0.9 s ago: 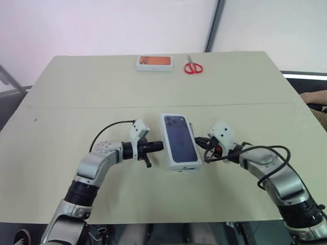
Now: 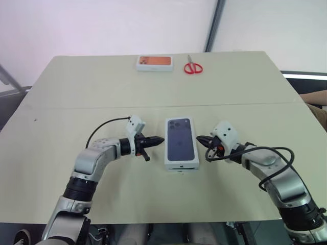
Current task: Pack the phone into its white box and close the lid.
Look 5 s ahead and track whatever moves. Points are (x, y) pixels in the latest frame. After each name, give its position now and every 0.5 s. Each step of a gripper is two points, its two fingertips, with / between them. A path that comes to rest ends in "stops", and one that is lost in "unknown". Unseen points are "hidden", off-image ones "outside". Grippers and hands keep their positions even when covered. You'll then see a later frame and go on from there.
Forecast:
left gripper: (165, 140)/(164, 138) (168, 141)/(167, 139) (170, 145)/(169, 144) (168, 149)/(168, 147) (174, 127)/(174, 126) (168, 134)/(167, 132) (169, 135)/(168, 133) (170, 136)/(169, 135) (170, 139)/(169, 138) (169, 142)/(169, 141) (170, 143)/(169, 142)
right gripper: (196, 138)/(197, 137) (198, 140)/(198, 139) (200, 145)/(201, 143) (199, 151)/(200, 149) (208, 131)/(209, 130) (202, 137)/(202, 136) (201, 137)/(202, 136) (201, 138)/(201, 136) (200, 140)/(201, 139) (200, 143)/(201, 142) (201, 145)/(201, 143)

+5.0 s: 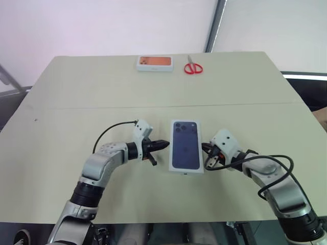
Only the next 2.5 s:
left gripper: (170, 143)/(169, 142) (170, 142)/(170, 141) (168, 133)/(168, 132) (181, 138)/(180, 136) (176, 149)/(176, 147) (168, 146)/(160, 136)
right gripper: (201, 145)/(201, 143) (201, 143)/(202, 142) (212, 123)/(213, 121) (192, 137)/(192, 136) (194, 152)/(194, 150) (190, 145)/(199, 132)

